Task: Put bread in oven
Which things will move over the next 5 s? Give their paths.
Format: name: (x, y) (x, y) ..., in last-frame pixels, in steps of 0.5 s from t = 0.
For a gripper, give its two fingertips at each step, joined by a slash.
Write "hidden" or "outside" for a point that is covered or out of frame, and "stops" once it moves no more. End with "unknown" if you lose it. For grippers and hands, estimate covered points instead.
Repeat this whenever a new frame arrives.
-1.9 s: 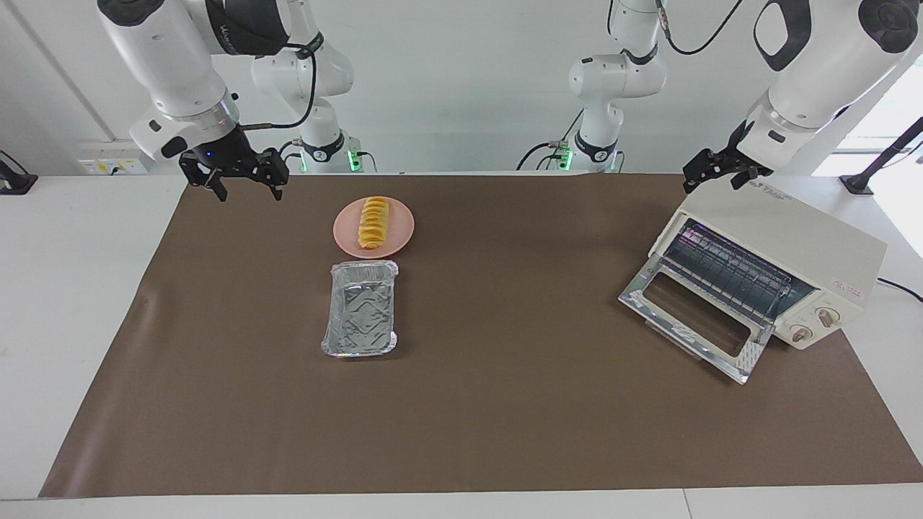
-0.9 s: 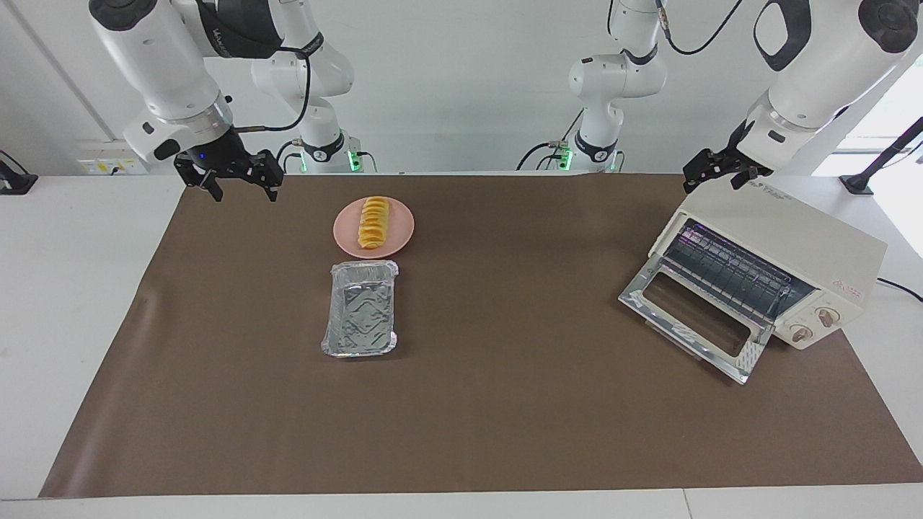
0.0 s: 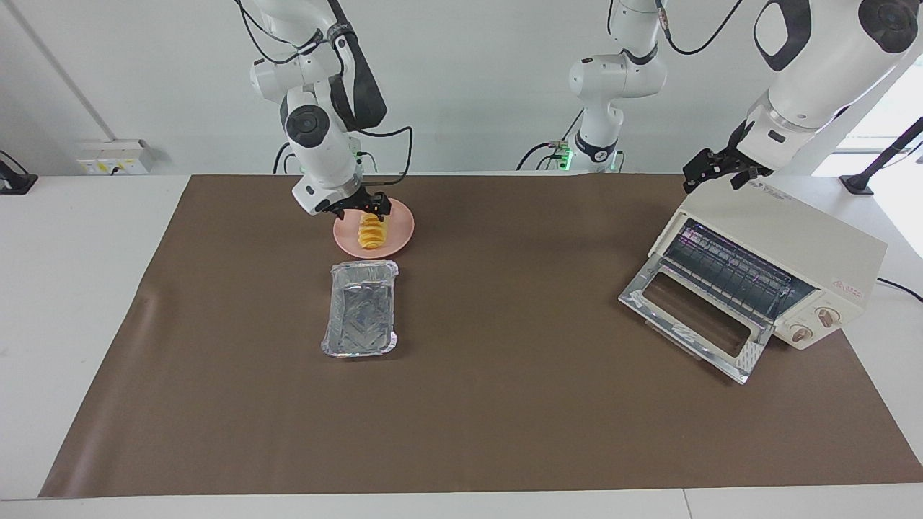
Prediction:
ridged yellow bread: (374, 222) (374, 222) (374, 223) (372, 223) (362, 232) (361, 282) (368, 310) stops
robot's right gripper: (344, 217)/(380, 219) (355, 222)/(386, 225) (367, 222)/(382, 224) (374, 224)/(378, 224) (357, 223)/(360, 223) (357, 286)/(361, 286) (365, 309)/(368, 308) (363, 308)/(376, 307) (324, 307)/(365, 304) (304, 299)/(343, 299) (317, 298)/(338, 299)

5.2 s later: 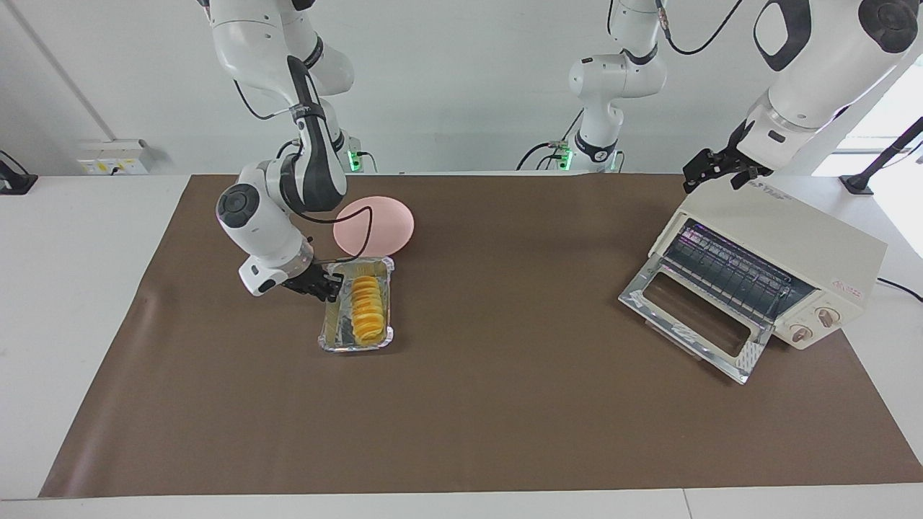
ridged yellow bread: (368, 308) (368, 319) (419, 316) (514, 330) (518, 338) stops
aluminium foil tray: (358, 304) (360, 314) (412, 309) (510, 324) (516, 332) stops
robot's left gripper: (691, 189)/(735, 185) (691, 189)/(735, 185) (691, 189)/(735, 185) (691, 189)/(735, 185) (691, 189)/(735, 185) (691, 189)/(735, 185) (680, 193)/(726, 191) (591, 233)/(639, 235) (505, 292)/(549, 297) (463, 308)/(505, 312) (462, 312)/(503, 315)
robot's right gripper: (324, 298)/(334, 298) (330, 304)/(331, 304) (421, 295)/(422, 295) (483, 320)/(483, 320) (478, 324)/(488, 324) (413, 296)/(457, 293) (281, 252)/(331, 245) (241, 202)/(294, 198) (223, 205)/(274, 204) stops

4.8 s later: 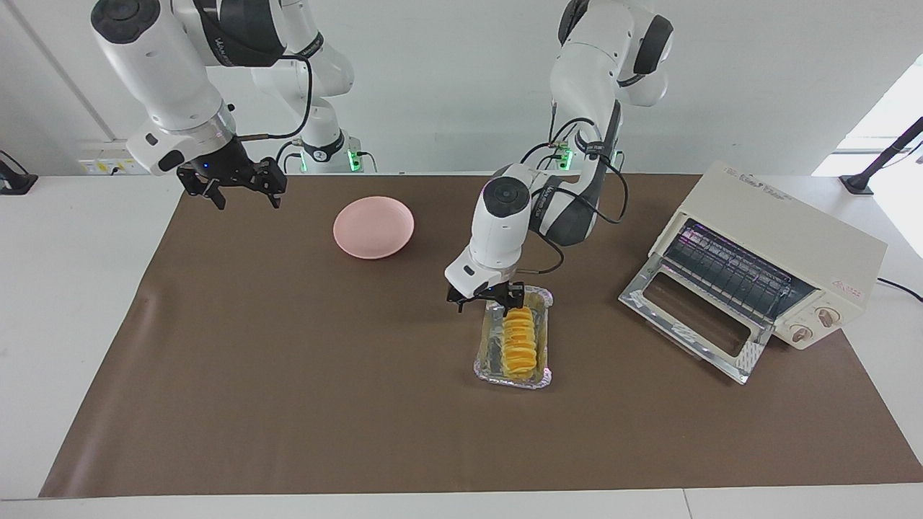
ridged yellow bread: (519, 339) (519, 339) (519, 339) (517, 337) (540, 330) (665, 318) (716, 302) (733, 280) (734, 272) stops
aluminium foil tray: (513, 334) (513, 334) (513, 334) (515, 334) (540, 328) (665, 317) (716, 302) (736, 283) (735, 273) (733, 267) (731, 267)
robot's left gripper: (462, 310)/(502, 314) (463, 315)/(503, 317) (465, 317)/(496, 317) (482, 320)/(484, 320) (507, 315)/(508, 315) (618, 309)/(619, 309) (677, 307)/(678, 306) (705, 289)/(705, 288) (707, 278)/(707, 278) stops

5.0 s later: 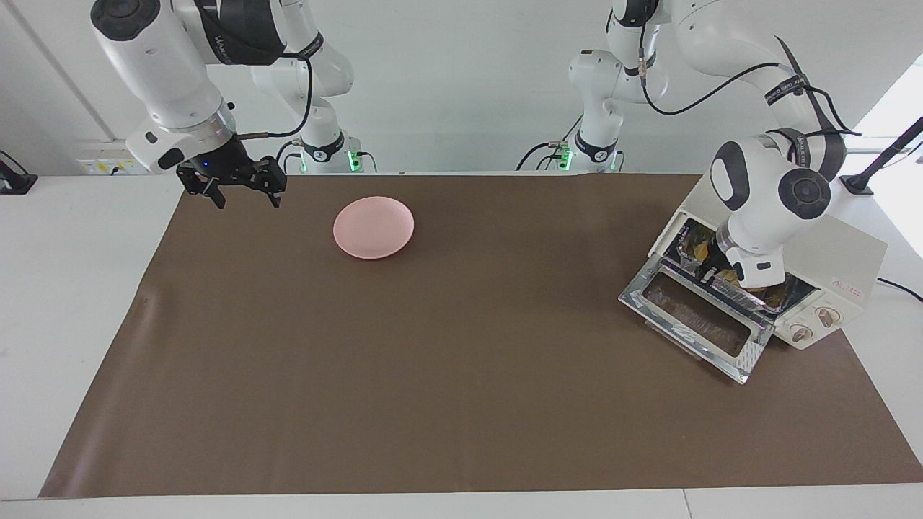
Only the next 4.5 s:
robot's left gripper: (703, 276)/(704, 274) (700, 291)/(719, 266) (716, 280)/(746, 252) (710, 213)/(752, 196) (701, 167)/(746, 160) (700, 170)/(745, 165) (691, 180)/(737, 176) (693, 182)/(740, 181) (693, 190)/(741, 191) (696, 195)/(743, 196)

